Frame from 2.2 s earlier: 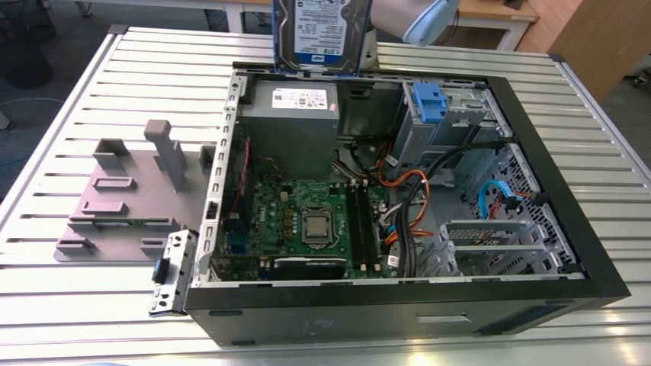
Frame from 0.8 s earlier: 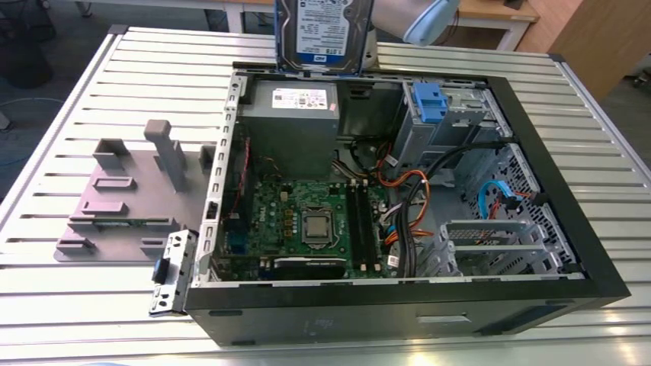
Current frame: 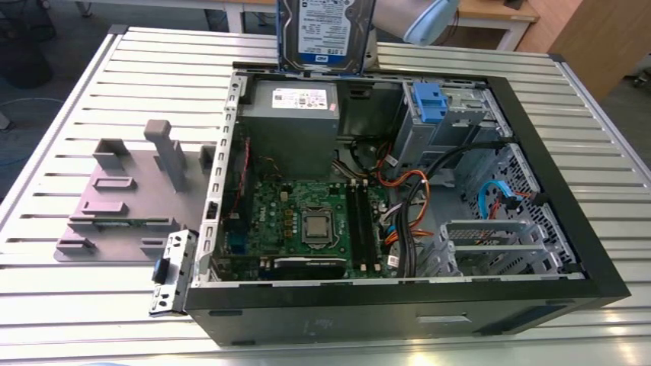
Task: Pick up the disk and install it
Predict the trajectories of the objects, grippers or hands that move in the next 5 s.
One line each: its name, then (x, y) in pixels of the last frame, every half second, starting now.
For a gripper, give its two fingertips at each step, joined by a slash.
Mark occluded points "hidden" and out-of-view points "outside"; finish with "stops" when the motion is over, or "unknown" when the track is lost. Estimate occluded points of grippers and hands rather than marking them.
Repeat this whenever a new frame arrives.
hard disk in blue caddy: (325, 22) (327, 22) (328, 22) (329, 22) (330, 22) (331, 22) (332, 22) (333, 22) (334, 22) (337, 23) (342, 24)

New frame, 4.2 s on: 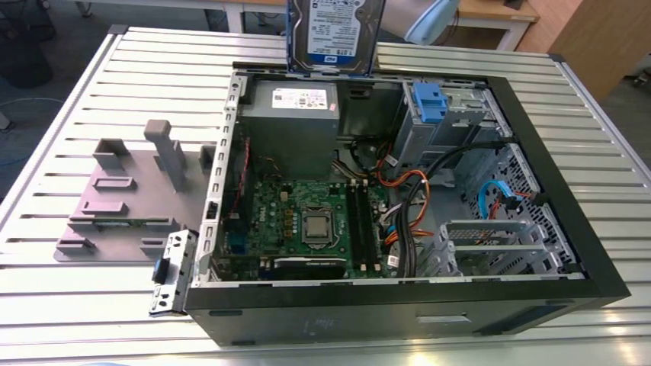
hard disk in blue caddy: (335, 22) (339, 23) (344, 24) (348, 25) (351, 25) (351, 25) (354, 34) (356, 39) stops
gripper: outside outside outside outside outside outside outside/(332, 1) outside/(333, 8) stops

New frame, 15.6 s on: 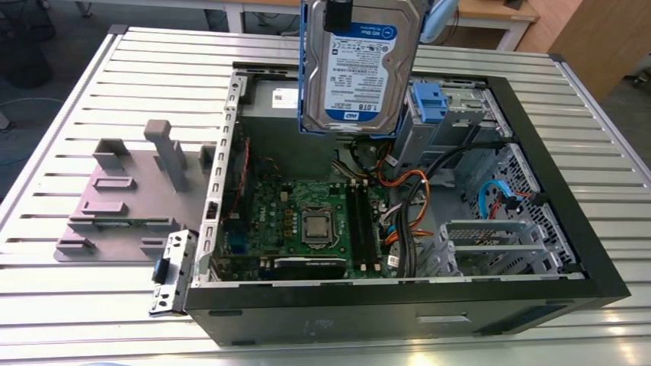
hard disk in blue caddy: (361, 62) (361, 62) (361, 62) (361, 63) (361, 63) (361, 64) (360, 59) (359, 55) stops

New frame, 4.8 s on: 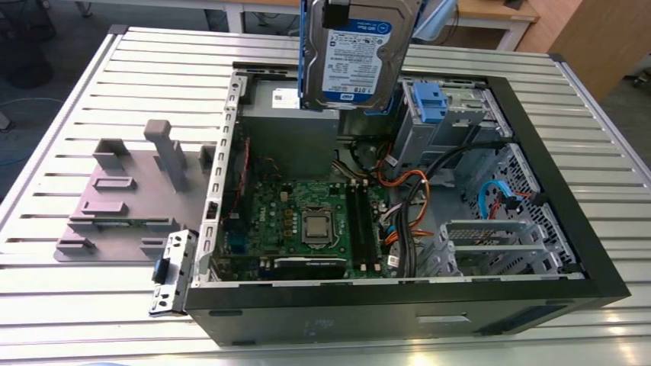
hard disk in blue caddy: (357, 49) (358, 51) (359, 55) (361, 62) (362, 68) (364, 74) (366, 80) (367, 88) (369, 95) (370, 101) (371, 106)
gripper: (333, 9)/(334, 25) (334, 11)/(334, 26) (334, 16)/(335, 32) (335, 22)/(336, 39) (336, 29)/(337, 46) (337, 35)/(338, 53) (338, 42)/(338, 61) (338, 50)/(339, 70) (339, 58)/(341, 79) (340, 65)/(342, 87) (341, 70)/(342, 92)

